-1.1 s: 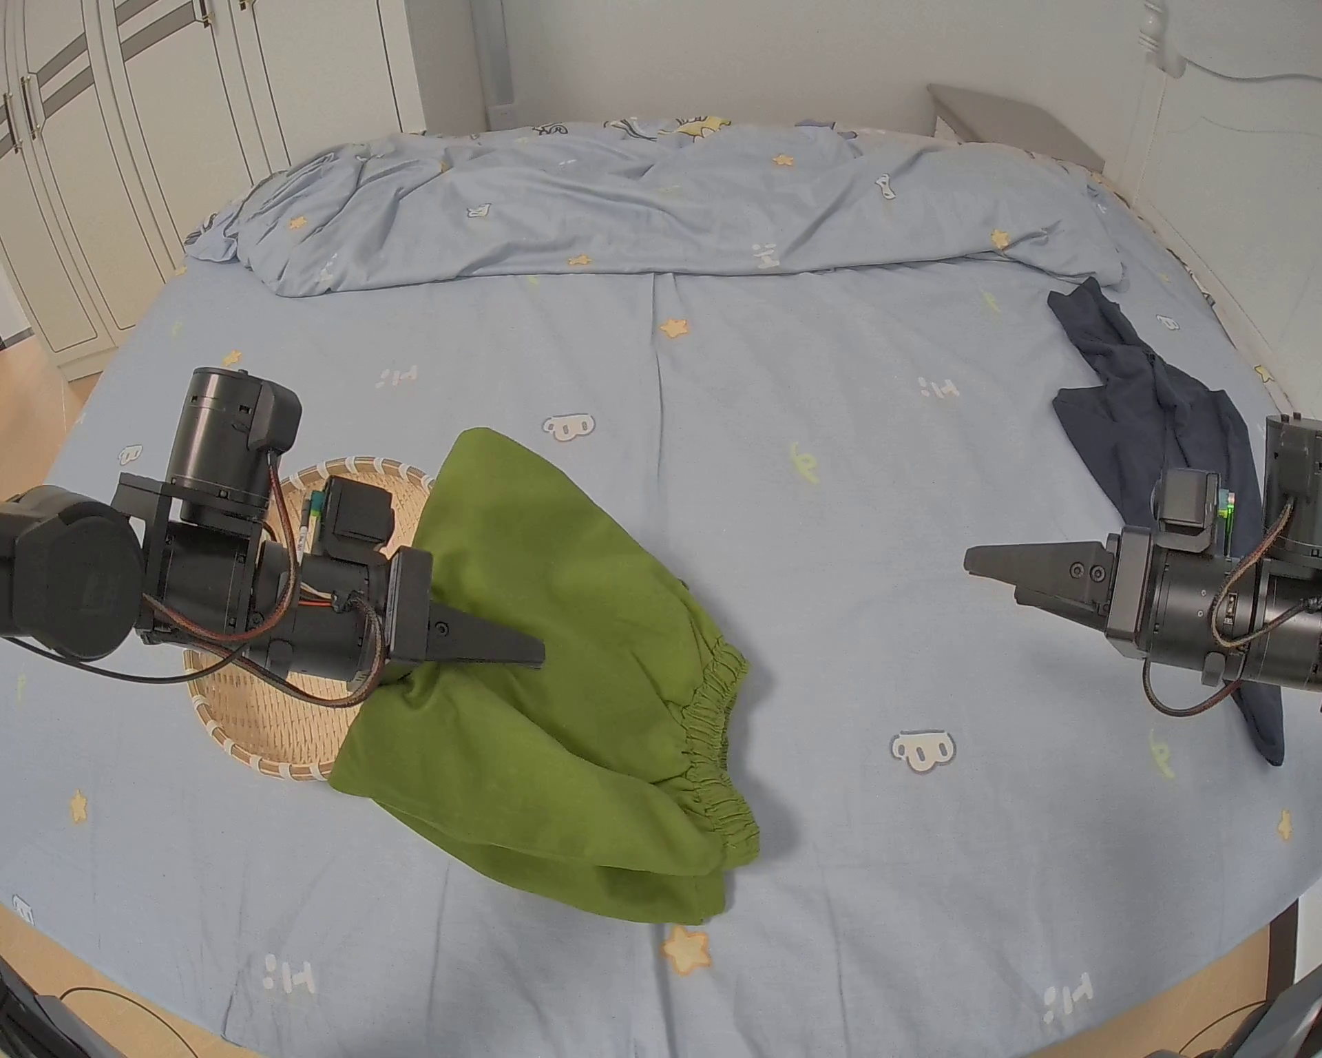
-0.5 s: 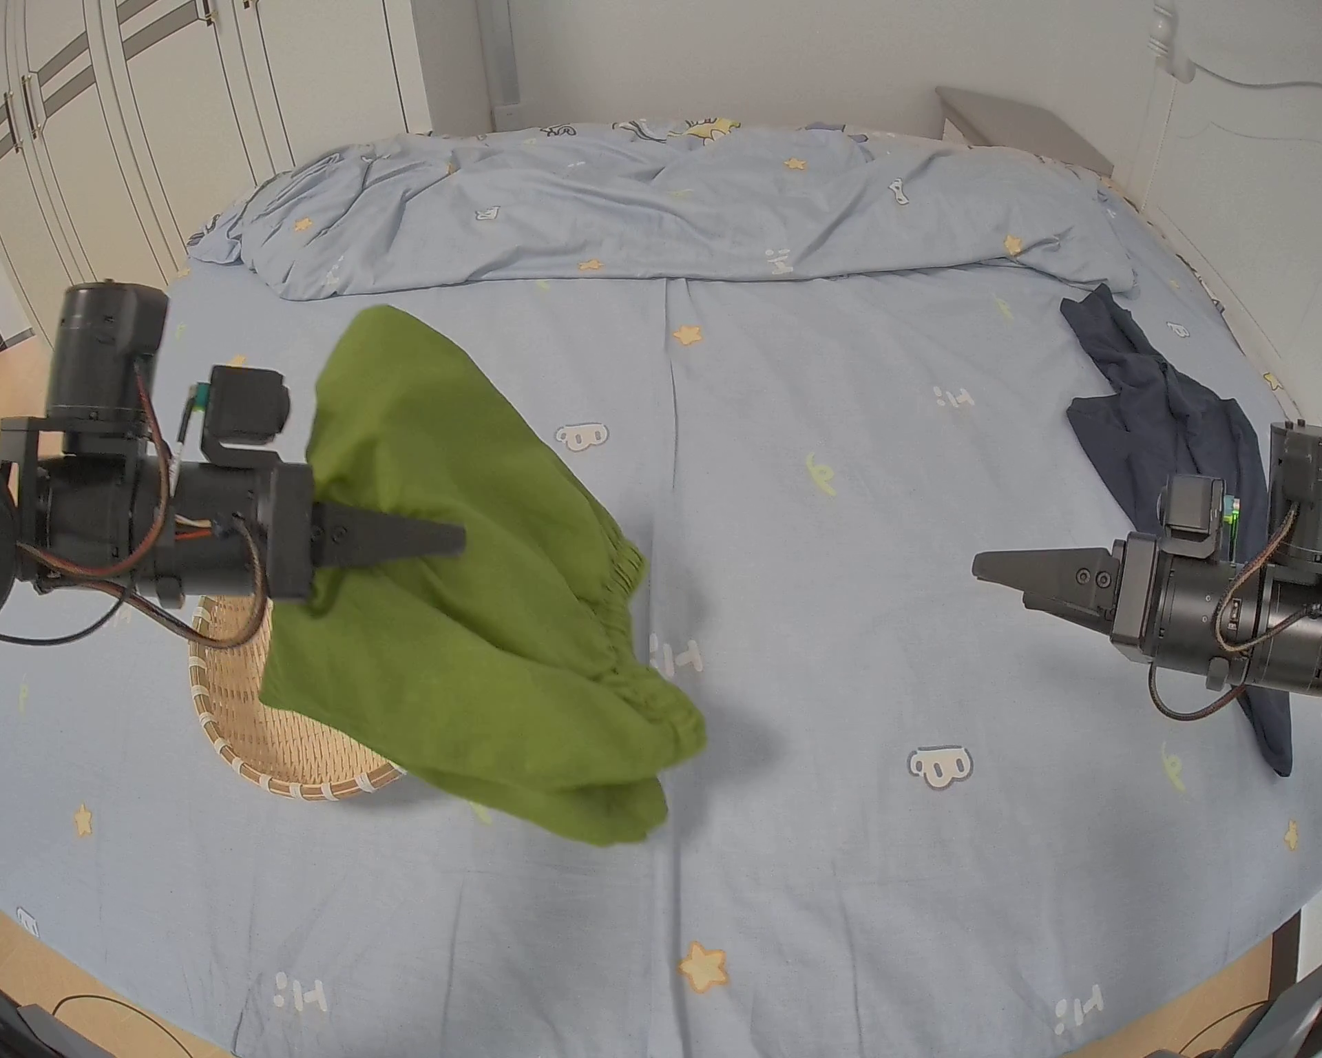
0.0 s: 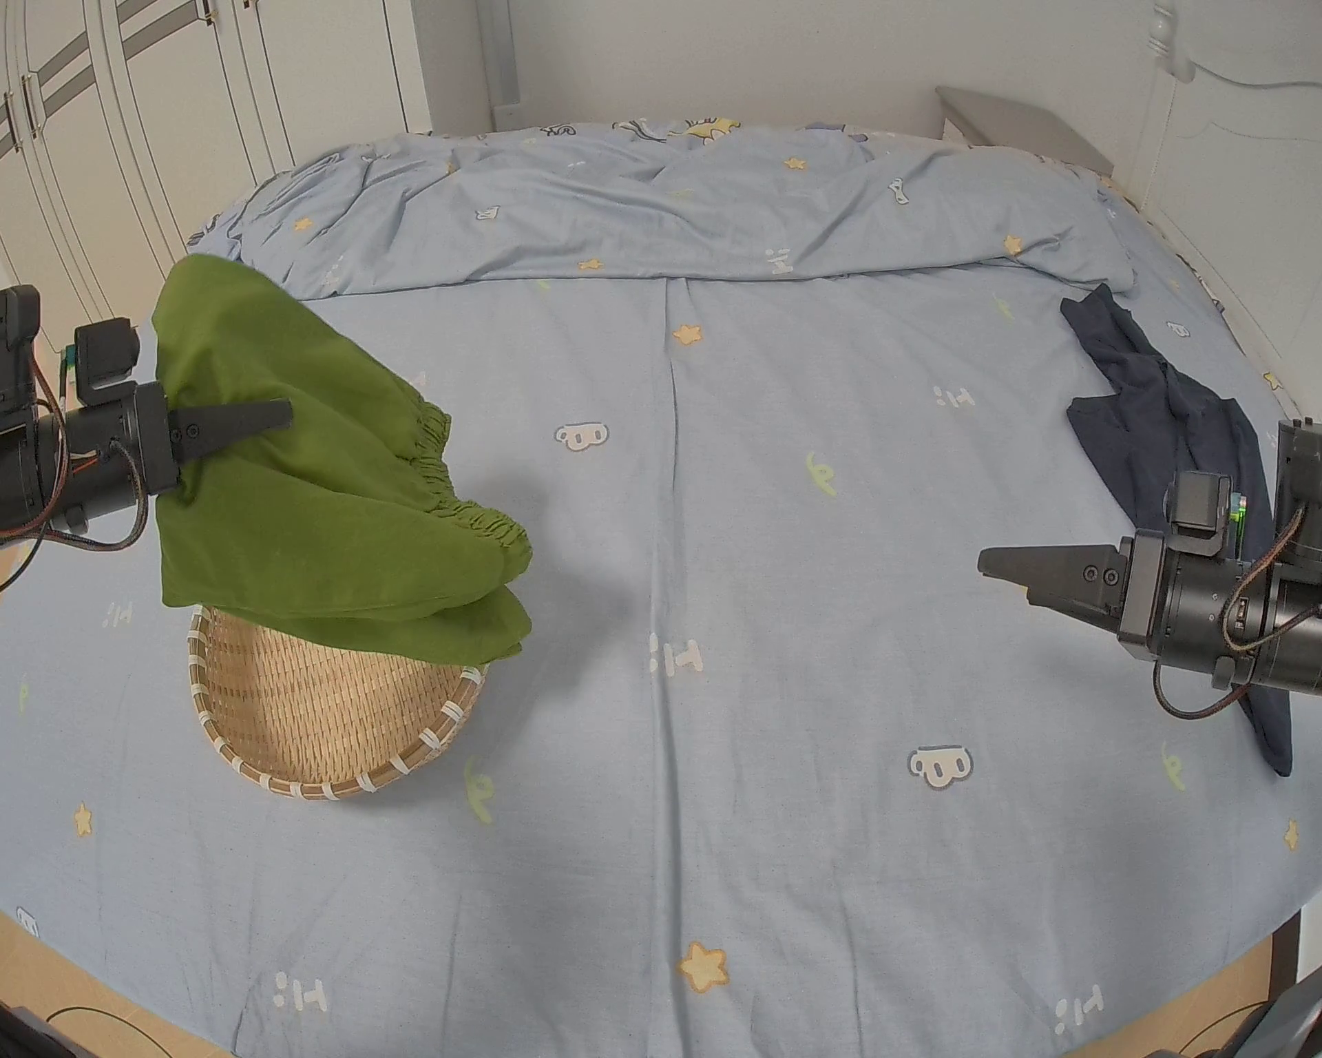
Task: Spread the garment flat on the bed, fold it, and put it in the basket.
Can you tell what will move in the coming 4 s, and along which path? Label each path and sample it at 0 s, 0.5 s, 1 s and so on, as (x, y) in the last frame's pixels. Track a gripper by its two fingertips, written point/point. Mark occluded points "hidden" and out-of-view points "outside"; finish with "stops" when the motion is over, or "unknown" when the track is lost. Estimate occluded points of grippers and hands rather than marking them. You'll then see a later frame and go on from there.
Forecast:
green shorts: (318, 484) (339, 636) stops
robot's left gripper: (275, 397)/(279, 395) (285, 601)/(290, 599) (302, 621)/(311, 617) (238, 628)/(297, 600) (138, 639)/(197, 651) (125, 845)/(182, 965) (108, 927)/(202, 1027) (70, 888)/(161, 947) (68, 888)/(164, 949)
robot's right gripper: (973, 570)/(1021, 597) (975, 575)/(1017, 601) (973, 583)/(1015, 608) (973, 583)/(1015, 608) (1018, 653)/(1056, 641) (1176, 895)/(1198, 805) (1195, 991)/(1239, 888) (1222, 907)/(1284, 850) (1246, 883)/(1314, 838)

